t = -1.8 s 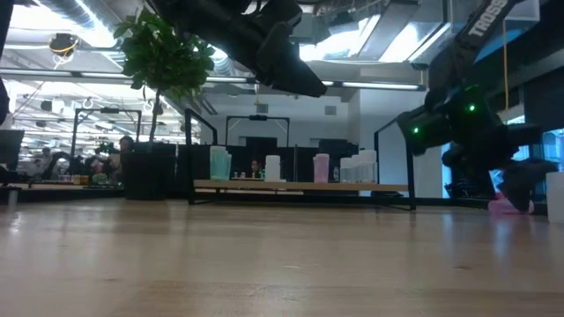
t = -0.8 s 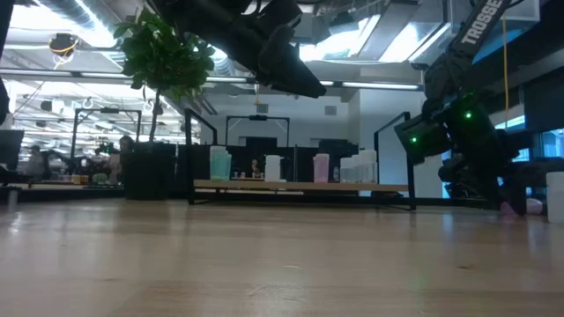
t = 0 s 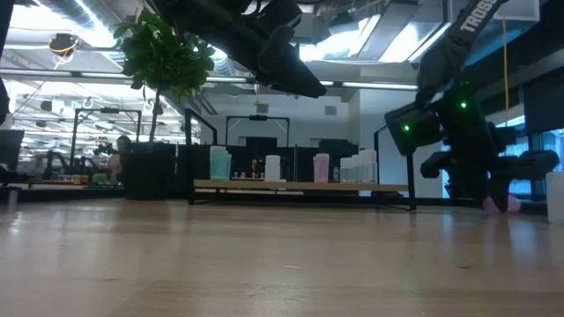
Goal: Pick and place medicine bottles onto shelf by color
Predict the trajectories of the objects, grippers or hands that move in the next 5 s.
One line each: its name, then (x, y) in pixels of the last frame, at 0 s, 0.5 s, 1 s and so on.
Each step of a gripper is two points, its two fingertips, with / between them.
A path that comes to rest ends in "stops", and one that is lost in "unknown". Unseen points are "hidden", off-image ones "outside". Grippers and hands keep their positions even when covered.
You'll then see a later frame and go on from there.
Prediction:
pink bottle: (501, 204) (494, 188) (477, 175) (507, 177) (464, 176) (422, 167) (419, 167) (414, 169) (406, 174) (399, 179) (379, 163)
black-framed wooden shelf with bottles: (300, 173) (294, 173) (281, 173) stops
robot's right gripper: (490, 209)/(505, 211) (483, 194)/(500, 194) (466, 180)/(484, 180) (498, 183)/(522, 182) (454, 181)/(479, 185) (415, 168)/(434, 174) (415, 169)/(435, 175) (422, 180)/(443, 186) (420, 192)/(437, 196) (419, 192)/(422, 190) (404, 184)/(406, 181)

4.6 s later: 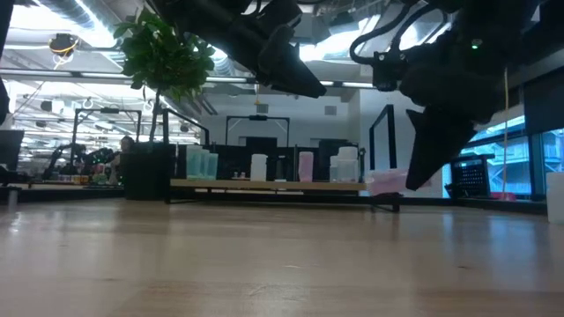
pink bottle: (397, 180) (375, 159) (352, 137) (337, 123) (333, 120) (329, 117) (321, 111) (321, 110) (320, 110) (314, 107) (298, 99)
robot's left gripper: (319, 94)/(324, 92) (319, 94)/(325, 91) (315, 102)/(314, 98) (314, 99)/(312, 95) (307, 107)/(307, 105) (309, 106)/(306, 102) (308, 107)/(304, 103) (307, 107)/(304, 105) (306, 107)/(304, 105) (306, 108)/(304, 107) (296, 120)/(295, 120)
robot's right gripper: (412, 189)/(415, 187) (401, 183)/(404, 180) (366, 151)/(370, 147) (342, 133)/(346, 128) (342, 132)/(345, 128) (339, 130)/(343, 126) (331, 124)/(334, 120) (330, 123)/(333, 119) (330, 124)/(334, 120) (329, 126)/(334, 119) (338, 115)/(342, 108)

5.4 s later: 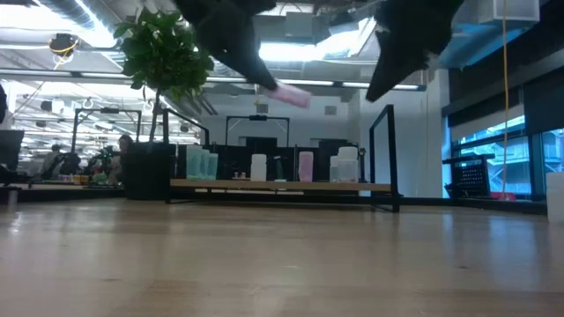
pink bottle: (285, 93) (262, 92) (279, 100) (277, 144) (279, 143) (281, 142) (283, 143) (286, 144) (294, 150) (300, 158) (305, 164)
robot's left gripper: (277, 90)/(276, 89) (253, 84)/(251, 84) (272, 90)/(268, 91) (273, 132)/(269, 133) (274, 132)/(270, 134) (277, 133)/(273, 134) (275, 128)/(271, 130) (284, 120)/(279, 122) (289, 141)/(282, 144) (302, 143)/(294, 146) (308, 151)/(299, 153)
robot's right gripper: (369, 102)/(373, 96) (388, 52)/(393, 57) (385, 28)/(391, 35) (383, 37)/(388, 40) (382, 36)/(385, 39) (375, 32)/(380, 35) (376, 32)/(380, 35) (376, 32)/(380, 35) (374, 30)/(378, 35) stops

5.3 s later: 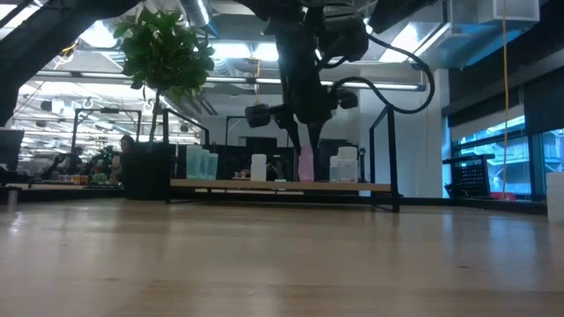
robot's left gripper: (309, 150)/(300, 152) (311, 150)/(296, 154) (314, 148)/(295, 153) (317, 146)/(293, 153) (313, 139)/(290, 147) (306, 131)/(285, 141) (296, 105)/(278, 116) (251, 78)/(244, 85) (225, 35)/(224, 35) (210, 27)/(205, 26) (180, 14)/(175, 11)
robot's right gripper: (371, 27)/(376, 33) (371, 27)/(375, 33) (371, 27)/(375, 32) (371, 27)/(375, 32) (371, 27)/(375, 32) (371, 27)/(375, 32) (368, 24)/(373, 30) (366, 22)/(371, 29) (366, 22)/(371, 29) (368, 21)/(370, 28) (457, 26)/(438, 43)

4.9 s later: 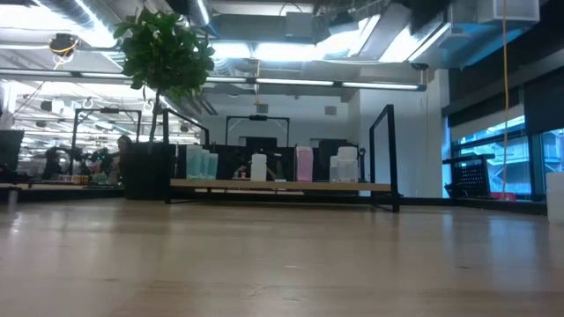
white bottle: (558, 197) (558, 197) (558, 197) (558, 197) (558, 197) (558, 197) (558, 197) (558, 197) (547, 190) (462, 183) (359, 178)
robot's left gripper: (187, 16)/(181, 13) (168, 18)/(163, 17) (171, 15)/(166, 14) (171, 15)/(166, 14) (175, 16)/(172, 15) (176, 16)/(174, 15) (174, 17)/(171, 15) stops
robot's right gripper: (423, 19)/(408, 35) (498, 45)/(489, 60) (503, 44)/(484, 64) (560, 96)/(540, 103) outside outside outside outside (561, 197)/outside (466, 153)/(472, 158) (337, 143)/(340, 149)

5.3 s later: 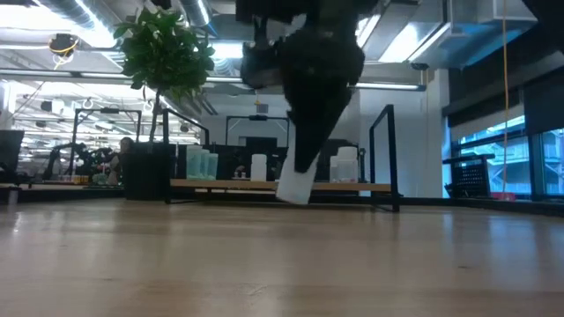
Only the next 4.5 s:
white bottle: (298, 174) (311, 192) stops
robot's left gripper: (168, 9)/(161, 6) (164, 5)/(156, 1) (164, 5)/(157, 1) (156, 1)/outside (187, 36)/(180, 28) (252, 97)/(254, 90) (267, 119)/(269, 110) (276, 133)/(279, 121) (285, 175)/(289, 174) (297, 172)/(301, 166)
robot's right gripper: (302, 169)/(302, 172) (316, 194)/(313, 193) (322, 189)/(313, 188) (348, 112)/(335, 119) (387, 41)/(379, 44) outside/(396, 9) outside/(401, 1) outside stops

